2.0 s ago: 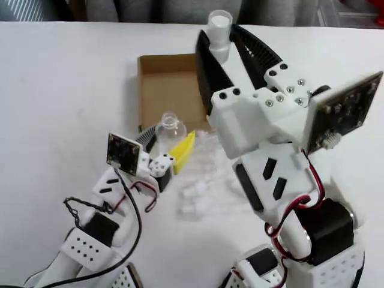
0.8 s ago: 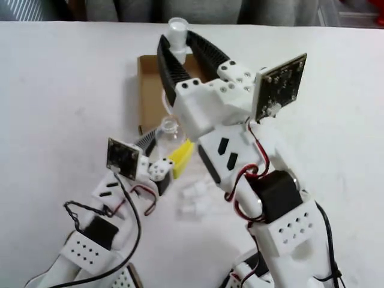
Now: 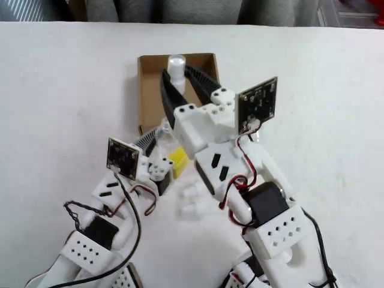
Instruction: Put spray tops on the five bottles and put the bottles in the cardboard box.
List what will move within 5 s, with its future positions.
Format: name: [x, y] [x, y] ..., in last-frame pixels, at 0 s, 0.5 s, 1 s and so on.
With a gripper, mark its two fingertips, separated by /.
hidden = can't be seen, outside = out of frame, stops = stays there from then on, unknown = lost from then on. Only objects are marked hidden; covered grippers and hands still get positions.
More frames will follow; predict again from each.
white spray top: [176, 76] [164, 101] [166, 109] [169, 113] [172, 117] [169, 117] [170, 115] [170, 115] [162, 107] [133, 70] [147, 34]
clear plastic bottle: [170, 142] [170, 142] [170, 142] [170, 142] [170, 142] [170, 143] [171, 144] [171, 145] [165, 136] [144, 97] [156, 67]
left gripper: [157, 128]/[194, 137] [157, 128]/[194, 137] [157, 128]/[194, 137] [157, 128]/[194, 136] [157, 128]/[194, 136] [157, 128]/[194, 137] [158, 127]/[194, 137] [158, 127]/[194, 137] [151, 118]/[188, 127] [125, 77]/[167, 78] [142, 50]/[176, 53]
right gripper: [164, 69]/[185, 66] [152, 97]/[171, 91] [154, 106]/[172, 100] [156, 109]/[175, 103] [159, 112]/[179, 106] [157, 113]/[176, 105] [156, 120]/[184, 105] [168, 119]/[208, 98] [204, 137]/[240, 119] [255, 154]/[265, 154] [280, 169]/[289, 172]

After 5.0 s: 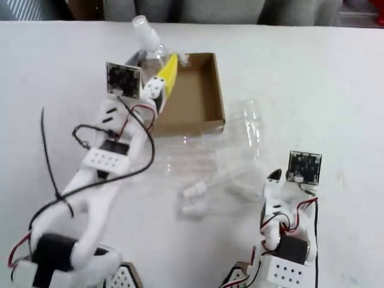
white spray top: [147, 34] [152, 35] [148, 36] [146, 37] [142, 35] [143, 40] [145, 56] [145, 52] [151, 53] [148, 52] [146, 50]
clear plastic bottle: [156, 67] [160, 62] [154, 64] [153, 64] [151, 62] [150, 66] [150, 76] stops
left gripper: [142, 50]/[176, 53] [148, 48]/[176, 50] [144, 49]/[169, 49] [142, 49]/[168, 49] [139, 47]/[164, 47] [138, 49]/[168, 49] [135, 56]/[178, 58] [135, 56]/[178, 58] [136, 61]/[179, 62] [130, 59]/[177, 62] [125, 58]/[175, 61]

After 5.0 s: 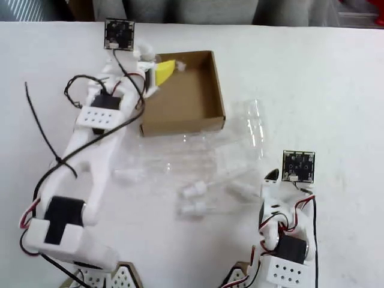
clear plastic bottle: [225, 137] [225, 137] [225, 137] [225, 137] [225, 137] [225, 137] [225, 137] [225, 137] [229, 139] [233, 141] [236, 142]
clear plastic bottle: [254, 127] [254, 127] [254, 127] [254, 127] [254, 127] [254, 127] [254, 127] [254, 127] [261, 127] [268, 127] [273, 127]
left gripper: [125, 58]/[175, 61] [116, 90]/[157, 94] [108, 122]/[140, 127] [93, 151]/[118, 156] [76, 175]/[97, 177] stops
right gripper: [277, 169]/[286, 172] [277, 169]/[286, 172] [277, 169]/[286, 172] [277, 169]/[286, 172] [271, 146]/[280, 148] [264, 127]/[274, 130] [253, 133]/[262, 136] [241, 138]/[251, 143] [250, 136]/[259, 142] [258, 135]/[267, 141] [263, 133]/[272, 140]

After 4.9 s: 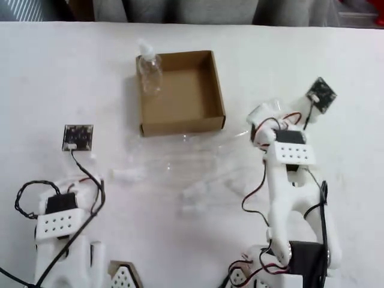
clear plastic bottle: [236, 142] [234, 142] [232, 142] [208, 153] [167, 172] [126, 191] [107, 194] [104, 186] [107, 186] stops
left gripper: [76, 176]/[98, 178] [76, 176]/[98, 178] [76, 176]/[98, 178] outside outside outside outside [9, 168]/[28, 172] [51, 173]/[70, 175] [83, 173]/[103, 172] [84, 168]/[110, 166]
right gripper: [265, 133]/[274, 140] [257, 131]/[267, 139] [253, 132]/[264, 139] [219, 142]/[229, 146] [161, 159]/[172, 158] [104, 176]/[114, 169] [92, 163]/[102, 156] [110, 130]/[120, 125] [186, 138]/[197, 137] [241, 153]/[253, 153] [269, 163]/[280, 165]

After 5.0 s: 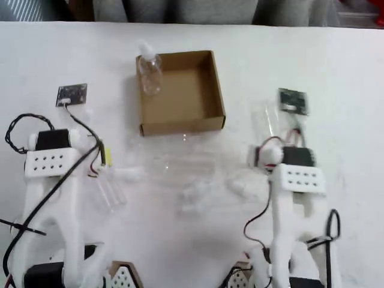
clear plastic bottle: [109, 187] [109, 187] [109, 187] [109, 187] [110, 187] [107, 183] [90, 186] [91, 185] [97, 182] stops
left gripper: [84, 168]/[110, 166] [79, 170]/[105, 167] [73, 175]/[114, 167] [76, 182]/[113, 171] [83, 186]/[117, 174] [88, 178]/[118, 171] [77, 174]/[105, 177] [73, 170]/[108, 173] [70, 167]/[115, 167] [80, 163]/[122, 166] [86, 160]/[127, 166]
right gripper: [269, 163]/[280, 165] [282, 185]/[293, 188] [277, 188]/[288, 191] stops

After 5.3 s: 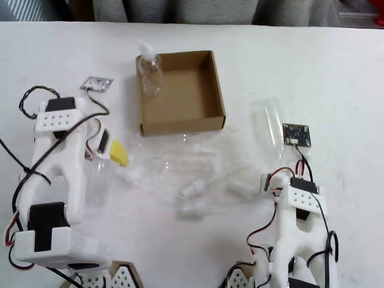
clear plastic bottle: [98, 181] [96, 182] [94, 183] [94, 183] [93, 182] [99, 180] [104, 179] [102, 179] [99, 180] [90, 182] [78, 181]
left gripper: [85, 159]/[127, 166] [84, 161]/[125, 168] [83, 163]/[124, 170] [78, 166]/[119, 167] [65, 169]/[107, 165] [66, 166]/[107, 161] [75, 162]/[116, 158] [80, 162]/[121, 159] [85, 164]/[123, 162] [79, 165]/[107, 162] [65, 166]/[92, 160]

